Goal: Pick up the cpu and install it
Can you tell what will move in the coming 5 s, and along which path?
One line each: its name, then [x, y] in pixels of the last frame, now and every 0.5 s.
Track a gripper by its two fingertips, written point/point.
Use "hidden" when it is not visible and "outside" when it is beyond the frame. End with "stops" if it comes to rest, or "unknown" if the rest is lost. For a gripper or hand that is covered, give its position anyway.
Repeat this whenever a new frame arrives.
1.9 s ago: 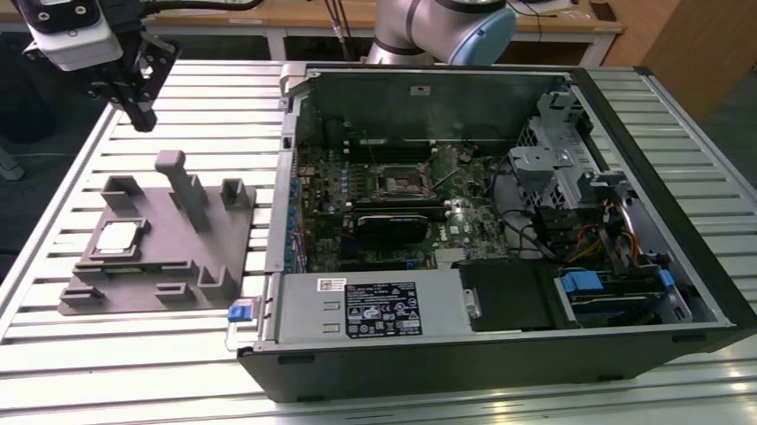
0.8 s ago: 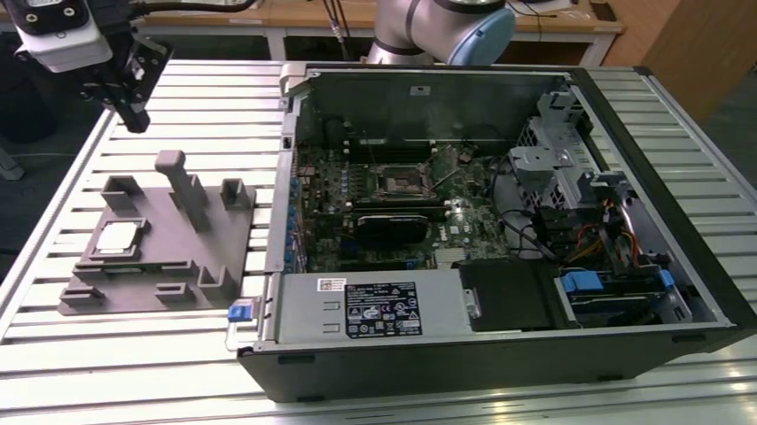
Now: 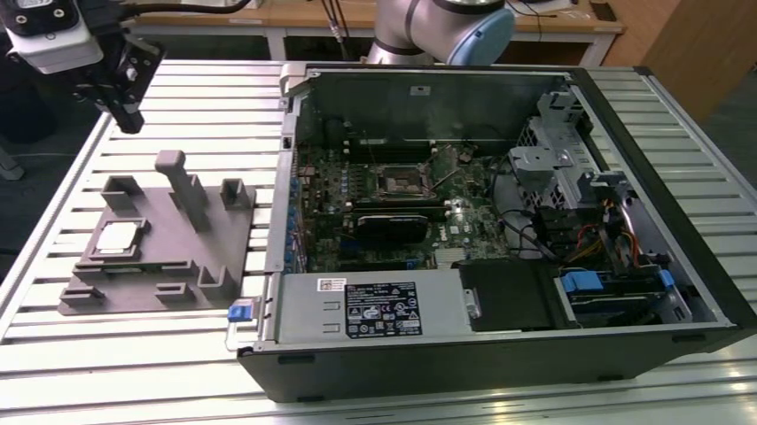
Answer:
gripper: [143, 138]/[143, 138] [139, 139]/[139, 139] [134, 140]/[134, 140] [129, 140]/[128, 140] [119, 141]/[118, 141] [109, 142]/[108, 142] [99, 143]/[99, 143] [91, 146]/[91, 146] [85, 147]/[85, 147] [79, 147]/[78, 147] [72, 148]/[71, 148]

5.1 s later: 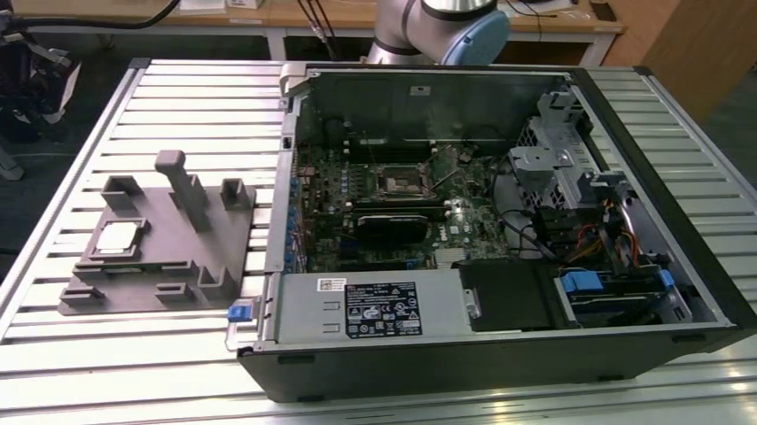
gripper: [70, 148]/[70, 148] [64, 149]/[64, 149] [59, 149]/[58, 149] [55, 150]/[55, 150] [54, 152]/[53, 152] [54, 152]/[54, 152] [55, 153]/[54, 153] stops

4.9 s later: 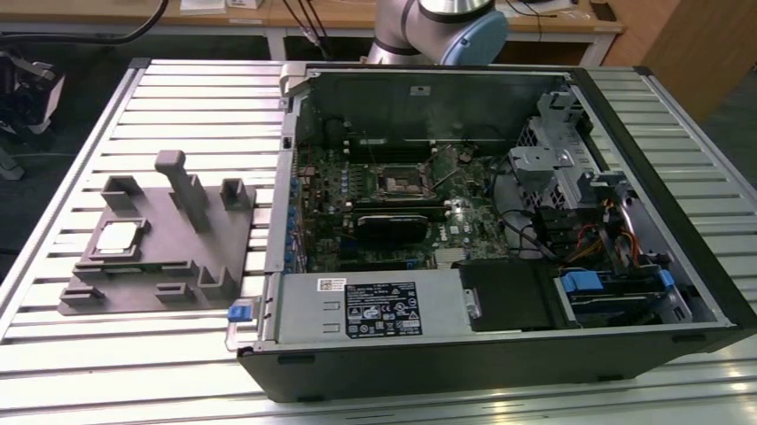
gripper: [58, 157]/[58, 157] [59, 158]/[58, 158] [60, 160]/[60, 160] [62, 161]/[61, 161] [63, 163]/[62, 163] [64, 164]/[63, 164] [65, 166]/[65, 166] [67, 169]/[66, 169] [80, 175]/[58, 174] [91, 179]/[53, 178] [98, 181]/[46, 180]

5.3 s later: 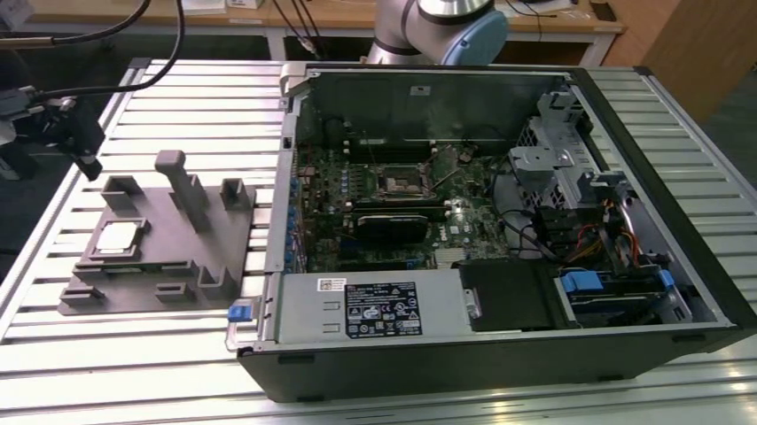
gripper: [102, 183]/[45, 182] [106, 186]/[48, 188] [109, 191]/[52, 193] [110, 193]/[54, 195] [111, 195]/[55, 197] [112, 196]/[56, 198] [114, 198]/[58, 200] [117, 202]/[61, 204] [122, 212]/[68, 215] [127, 216]/[73, 219] [130, 220]/[77, 223]

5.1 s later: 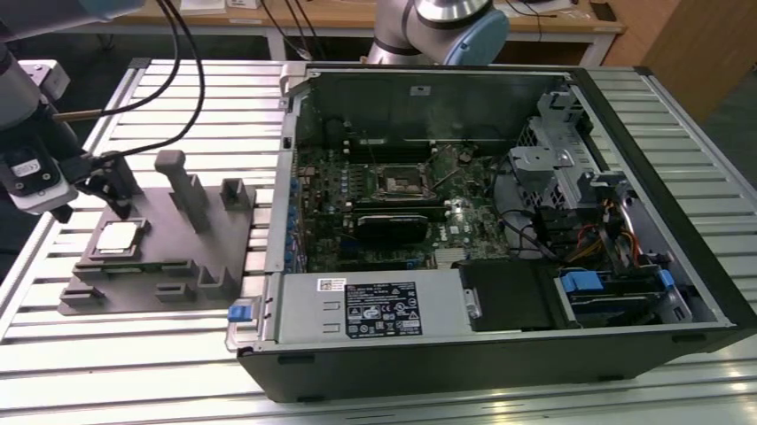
gripper: [130, 220]/[78, 223] [132, 223]/[80, 226] [135, 226]/[83, 229] [136, 227]/[84, 230] [136, 228]/[85, 231] [137, 229]/[86, 232] [138, 231]/[88, 234] [140, 233]/[89, 236] [141, 235]/[91, 238] stops

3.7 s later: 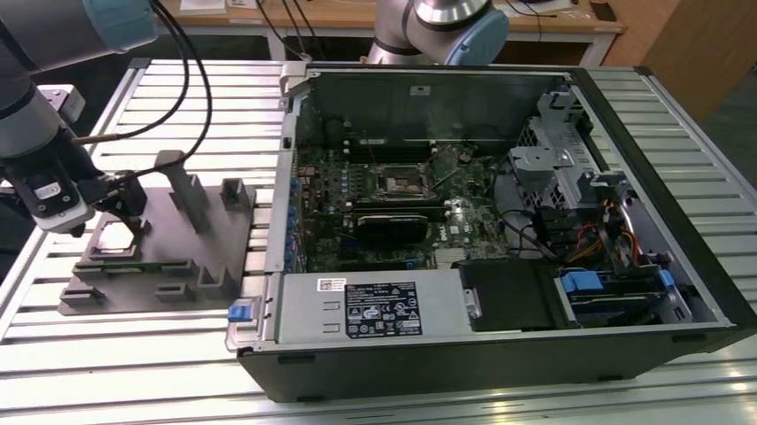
gripper: [140, 234]/[90, 237] [142, 236]/[92, 239] [143, 238]/[94, 241] [144, 239]/[96, 242] [143, 240]/[100, 243] [144, 240]/[100, 243] [142, 241]/[104, 244] stops

